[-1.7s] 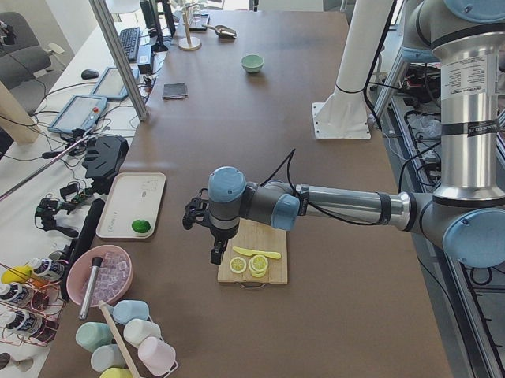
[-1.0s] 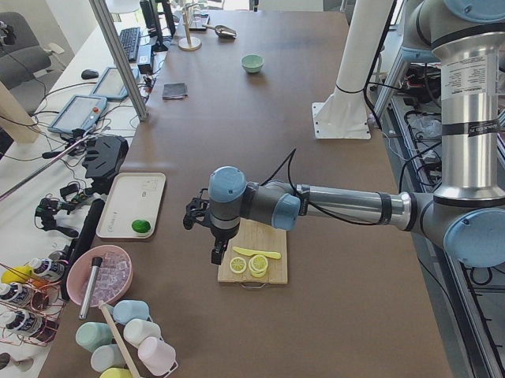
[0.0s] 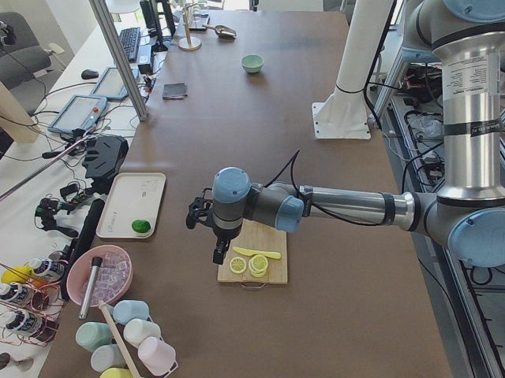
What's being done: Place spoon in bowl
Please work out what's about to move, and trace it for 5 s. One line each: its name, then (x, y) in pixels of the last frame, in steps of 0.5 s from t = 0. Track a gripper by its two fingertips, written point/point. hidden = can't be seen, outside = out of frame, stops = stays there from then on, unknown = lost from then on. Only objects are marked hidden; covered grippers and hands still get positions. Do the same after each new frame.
green bowl: (252, 64) (252, 64) (252, 64) (252, 64) (252, 64) (252, 64) (252, 64) (252, 64) (252, 64) (251, 69) (251, 75)
robot's left gripper: (220, 260)/(229, 234) (220, 258)/(229, 233) (222, 261)/(231, 235) (223, 261)/(232, 235) (223, 260)/(231, 234) (224, 257)/(231, 231) (224, 256)/(231, 231) (224, 257)/(231, 231) (225, 256)/(231, 230) (228, 245)/(231, 221) (234, 231)/(239, 211)
robot's right gripper: (257, 13)/(255, 8) (257, 15)/(255, 9) (257, 15)/(255, 10) (256, 20)/(254, 15) (253, 39)/(253, 34) (252, 52)/(253, 46) (251, 58)/(252, 52) (252, 61)/(253, 55) (253, 61)/(253, 58) (252, 59)/(252, 59) (252, 68)/(253, 68)

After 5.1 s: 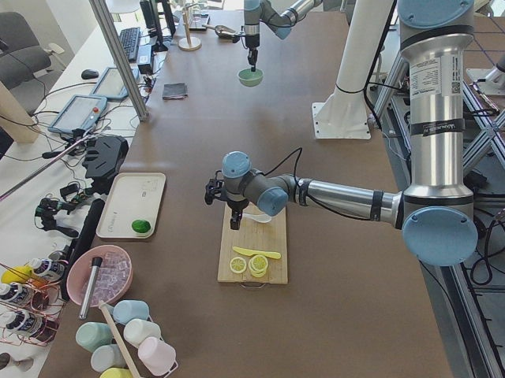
green bowl: (251, 77) (258, 89) (261, 94) (264, 98) (265, 101) (266, 105) stops
white spoon: (258, 217) (258, 217) (258, 217) (258, 217) (257, 210) (256, 191) (255, 151) (256, 119) (257, 102) (261, 102) (262, 107)
robot's left gripper: (236, 228)/(241, 209) (240, 221)/(245, 206) (240, 220)/(244, 206) (242, 219)/(245, 209) (243, 214)/(244, 212) (243, 196)/(243, 194) (237, 150)/(238, 149) (247, 118)/(247, 117) (251, 104)/(251, 103) (255, 104)/(255, 101) (254, 110)/(253, 96)
robot's right gripper: (254, 72)/(254, 72) (262, 85)/(262, 85) (266, 91)/(267, 90) (268, 94)/(268, 93) (268, 96)/(269, 95) (266, 94)/(269, 89) (258, 73)/(262, 68) (253, 59)/(256, 53) (254, 50)/(255, 44) (256, 47)/(257, 41) (256, 46)/(257, 40)

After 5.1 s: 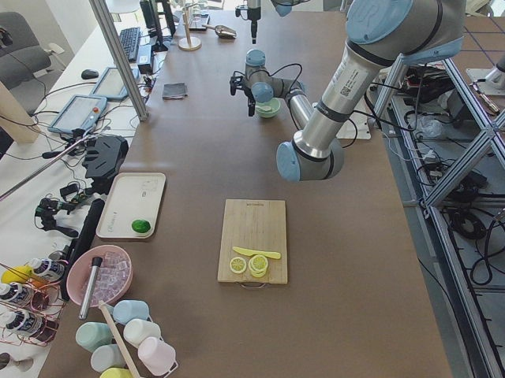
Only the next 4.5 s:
robot's left gripper: (250, 116)/(251, 102) (232, 141)/(238, 128) (217, 183)/(229, 168) (224, 225)/(237, 204) (236, 247)/(248, 224) (237, 260)/(247, 234) (237, 262)/(246, 235) stops
robot's right gripper: (256, 45)/(256, 39) (255, 42)/(255, 36) (253, 39)/(253, 33) (252, 35)/(252, 29) (253, 28)/(253, 21) (257, 22)/(257, 16) (260, 19)/(259, 13) stops

